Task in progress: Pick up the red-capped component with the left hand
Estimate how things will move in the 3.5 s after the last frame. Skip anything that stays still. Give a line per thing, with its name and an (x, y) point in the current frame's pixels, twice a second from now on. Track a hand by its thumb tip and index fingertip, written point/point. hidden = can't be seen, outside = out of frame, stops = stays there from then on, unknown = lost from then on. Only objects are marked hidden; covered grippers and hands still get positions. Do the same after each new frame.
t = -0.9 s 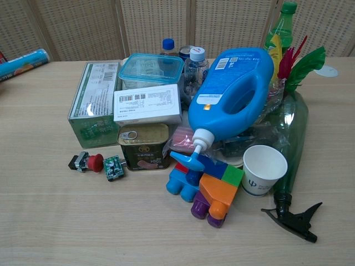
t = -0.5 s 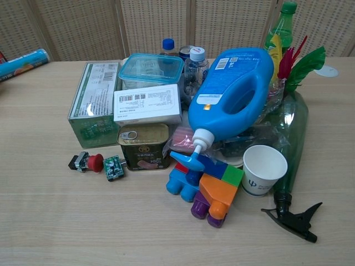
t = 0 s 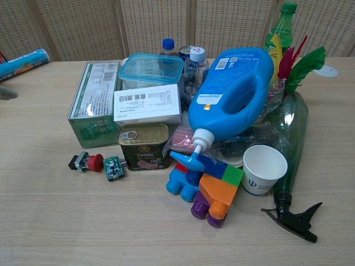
red-capped push button component: (87, 162) (87, 162) (87, 162) (86, 163) (81, 168) (74, 169) (66, 138) (60, 104)
green box with white label: (96, 103) (96, 103) (100, 102) stops
white box with barcode: (148, 105) (148, 105) (151, 105) (155, 105) stops
left robot hand: (0, 158)/(17, 95) (34, 191)/(80, 129) (56, 193)/(93, 133) (70, 192)/(96, 143) (71, 188)/(84, 161) (71, 184)/(73, 165) (66, 155)/(61, 136) (60, 122)/(53, 102)

